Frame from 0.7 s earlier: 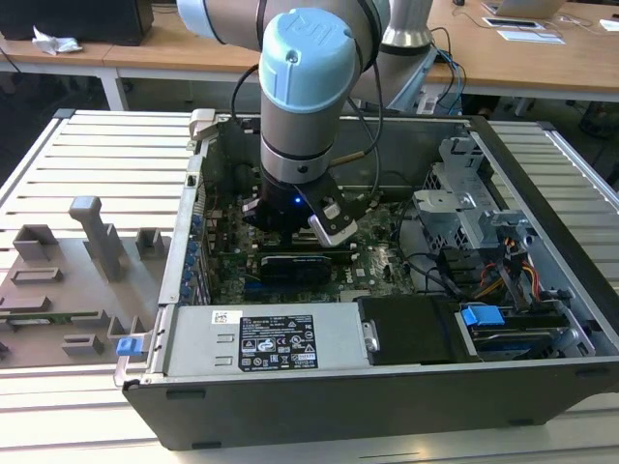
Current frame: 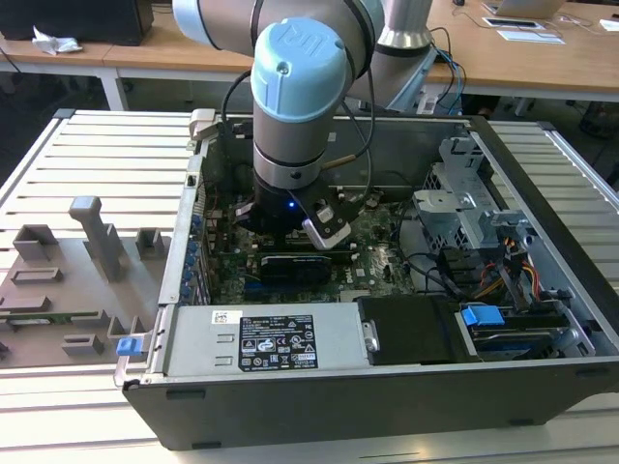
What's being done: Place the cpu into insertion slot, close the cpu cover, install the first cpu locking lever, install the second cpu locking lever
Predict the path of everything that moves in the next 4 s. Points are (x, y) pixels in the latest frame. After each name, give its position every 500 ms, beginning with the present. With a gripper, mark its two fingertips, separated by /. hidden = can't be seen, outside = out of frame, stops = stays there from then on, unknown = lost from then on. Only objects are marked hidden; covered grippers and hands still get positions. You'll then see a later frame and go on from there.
gripper: (280, 241)/(279, 241) (280, 240)/(279, 241) (280, 238)/(280, 238) (280, 231)/(280, 231) (281, 231)/(281, 231) (283, 236)/(283, 236) (290, 234)/(290, 234) (302, 232)/(301, 232) (311, 230)/(311, 230)

